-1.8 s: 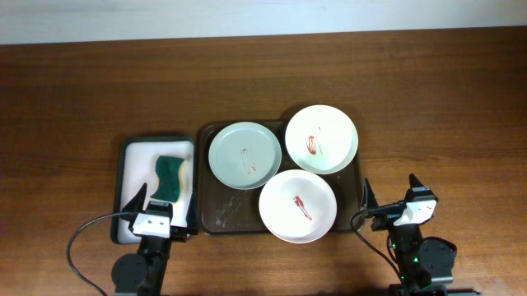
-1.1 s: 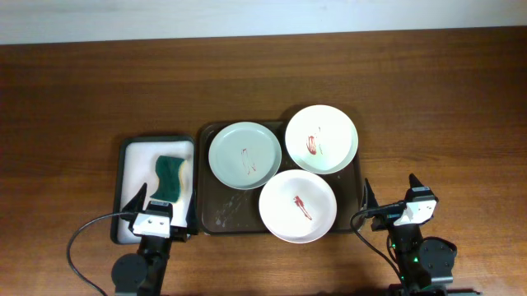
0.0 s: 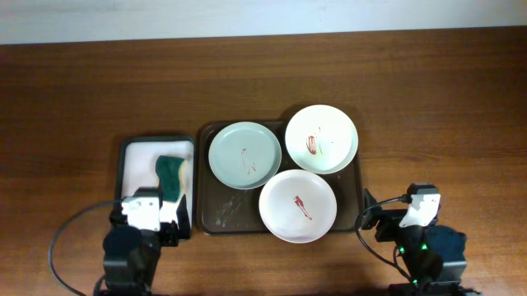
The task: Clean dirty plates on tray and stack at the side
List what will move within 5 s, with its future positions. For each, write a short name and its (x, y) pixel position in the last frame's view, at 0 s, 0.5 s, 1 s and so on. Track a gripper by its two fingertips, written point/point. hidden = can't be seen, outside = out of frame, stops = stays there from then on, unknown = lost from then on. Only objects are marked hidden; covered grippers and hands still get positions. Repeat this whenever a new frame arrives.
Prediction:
green and yellow sponge: (169, 179) (169, 179) (169, 179) (171, 183) (171, 192) (171, 192) (168, 172) (165, 153) (166, 140) (182, 151) (199, 162)
pale pink plate: (297, 206) (297, 206) (297, 206) (297, 206) (297, 206) (289, 209) (287, 204) (284, 200) (282, 196) stops
pale blue plate: (245, 155) (245, 155) (245, 155) (245, 155) (245, 155) (240, 155) (237, 152) (234, 149) (231, 146) stops
robot's left gripper: (138, 198)/(183, 198) (152, 188)/(193, 189) (156, 178)/(184, 173) (171, 179)/(171, 179) (172, 187)/(172, 187) (172, 186)/(172, 186) (172, 186)/(172, 186) (169, 169)/(169, 169) (158, 133)/(158, 133) (153, 137)/(153, 137) (173, 172)/(173, 172)
robot's right gripper: (365, 192)/(406, 189) (354, 175)/(393, 175) (346, 177)/(383, 177) (344, 181)/(380, 183) (327, 204)/(335, 204) (314, 191)/(328, 193) (317, 199)/(317, 199) stops

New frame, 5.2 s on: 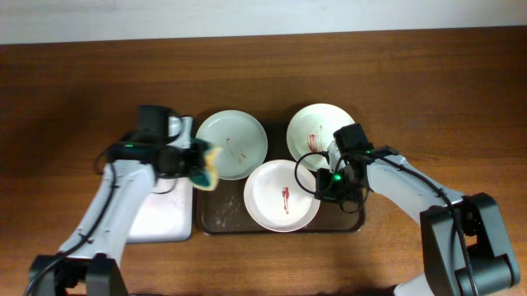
green and yellow sponge: (205, 167) (285, 178) (287, 197) (284, 186) (272, 188) (221, 174) (200, 168) (178, 161) (181, 163) (179, 178) (179, 178)
pale pink plate: (282, 196) (282, 196) (282, 197) (281, 195) (280, 191) (280, 195) (286, 186) (291, 177) (287, 158) (286, 153) (308, 148)
small black tray of white foam: (155, 189) (155, 189) (155, 189) (155, 189) (155, 189) (155, 189) (155, 187) (155, 185) (158, 178) stops
robot's left gripper: (200, 162)/(200, 162) (288, 174)/(288, 174) (289, 192)/(289, 192) (287, 188)/(287, 188) (272, 182)/(272, 182) (223, 165)/(223, 165) (168, 172)/(168, 172) (174, 154)/(174, 154) (179, 152)/(179, 152) (178, 172)/(178, 172) (178, 172)/(178, 172)
robot's right gripper: (316, 197)/(316, 197) (316, 197)/(316, 197) (316, 197)/(316, 197) (316, 197)/(316, 197) (315, 196)/(315, 196) (312, 198)/(316, 199) (325, 176)/(325, 176) (325, 164)/(325, 164) (331, 146)/(332, 146) (318, 143)/(318, 143) (339, 135)/(339, 135)

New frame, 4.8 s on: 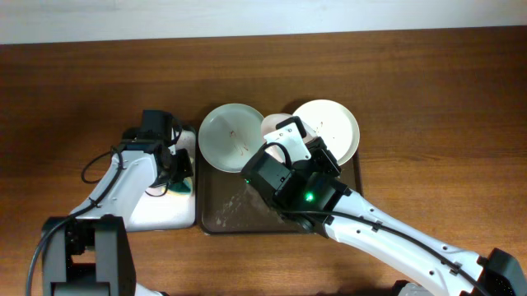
green and yellow sponge: (179, 178) (179, 178) (179, 178) (179, 178) (179, 178) (180, 177) (181, 177) (203, 164) (235, 158) (247, 173) (219, 165)
pale pink plate: (287, 148) (339, 149) (391, 150) (412, 150) stops
pale blue plate: (234, 137) (234, 137) (234, 137) (234, 137) (234, 137) (237, 146) (246, 173) (246, 171) (245, 170) (241, 169) (236, 168)
robot's left gripper: (178, 172)/(178, 172) (179, 173)/(179, 173) (179, 172)/(179, 172) (179, 172)/(179, 172) (179, 172)/(179, 172) (179, 172)/(179, 172) (179, 172)/(179, 172) (176, 151)/(176, 151) (238, 155)/(238, 155) (247, 170)/(247, 170) (214, 165)/(214, 165)
robot's right gripper: (320, 140)/(321, 140) (419, 135)/(420, 135) (440, 156)/(458, 171) (311, 137)/(334, 132) (262, 124)/(277, 117) (267, 135)/(268, 134) (277, 165)/(284, 163) (278, 161)/(279, 161) (279, 161)/(279, 161) (278, 161)/(278, 161) (273, 165)/(280, 164)

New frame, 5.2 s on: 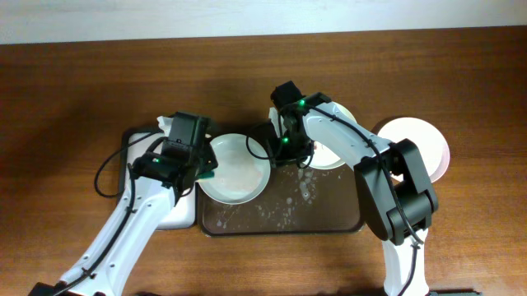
green and yellow sponge: (203, 161) (174, 175) (179, 173) (181, 170) (183, 169) (184, 170) (184, 177) stops
pale blue plate: (234, 169) (240, 170) (242, 173) (268, 146) (267, 138) (267, 137) (268, 138) (296, 105) (357, 124) (413, 149) (413, 150)
robot's left gripper: (197, 155)/(197, 155) (172, 170)/(172, 170) (162, 172)/(191, 166) (161, 156)/(193, 150) (176, 153)/(182, 151) (161, 168)/(195, 162) (185, 176)/(185, 176) (169, 179)/(198, 174) stops
robot's right gripper: (272, 165)/(283, 163) (263, 158)/(280, 154) (274, 164)/(274, 164) (304, 133)/(304, 133) (300, 125)/(300, 125) (299, 124)/(299, 123) (299, 125)/(299, 125) (330, 101)/(330, 101) (450, 133)/(450, 133) (423, 140)/(443, 160) (355, 117)/(375, 120)

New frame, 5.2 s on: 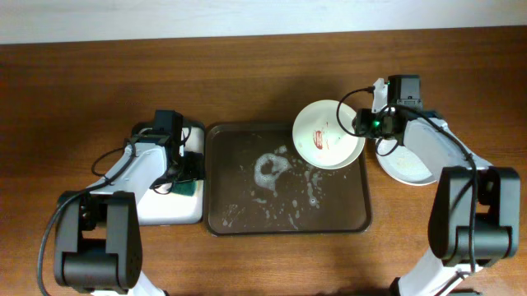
green and yellow sponge: (185, 178) (185, 178) (185, 178) (185, 178) (175, 160) (158, 130) (150, 118) (147, 114) (178, 136) (208, 153) (226, 155)
pale green plate: (329, 134) (312, 144) (292, 158) (281, 161) (281, 161) (281, 161) (281, 161) (281, 161) (281, 161) (279, 163) (274, 168)
robot's left gripper: (167, 179)/(200, 173) (167, 179)/(200, 173) (167, 179)/(200, 173) (185, 177)/(185, 176) (180, 150)/(180, 150) (159, 139)/(159, 139) (151, 131)/(152, 131) (151, 128)/(152, 128) (186, 151)/(186, 151) (230, 149)/(230, 149) (269, 159)/(269, 159)
robot's right gripper: (353, 124)/(367, 125) (341, 158)/(341, 158) (319, 154)/(324, 155) (315, 160)/(315, 160) (315, 161)/(315, 161) (315, 161)/(315, 161) (315, 161)/(315, 161) (315, 161)/(315, 161) (315, 161)/(315, 161) (311, 168)/(311, 168) (302, 173)/(302, 173)

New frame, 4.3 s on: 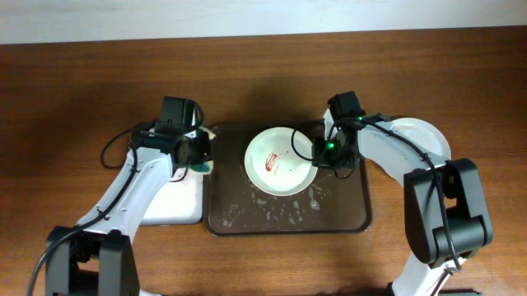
green and yellow sponge: (201, 153) (219, 154) (236, 155) (261, 155) (270, 163) (258, 168) (263, 168) (233, 173) (191, 171) (174, 176) (173, 182)
pale green plate: (281, 161) (276, 166) (271, 171) (267, 175) stops
robot's left gripper: (199, 150)/(200, 150) (265, 158)/(265, 158) (270, 167)/(271, 167) (263, 152)/(263, 152) (273, 155)/(273, 155) (265, 177)/(265, 177) (263, 157)/(263, 157) (239, 160)/(239, 159) (178, 155)/(178, 155) (158, 181)/(187, 173) (174, 187)/(175, 187)
robot's right gripper: (316, 163)/(316, 163) (302, 173)/(302, 173) stops

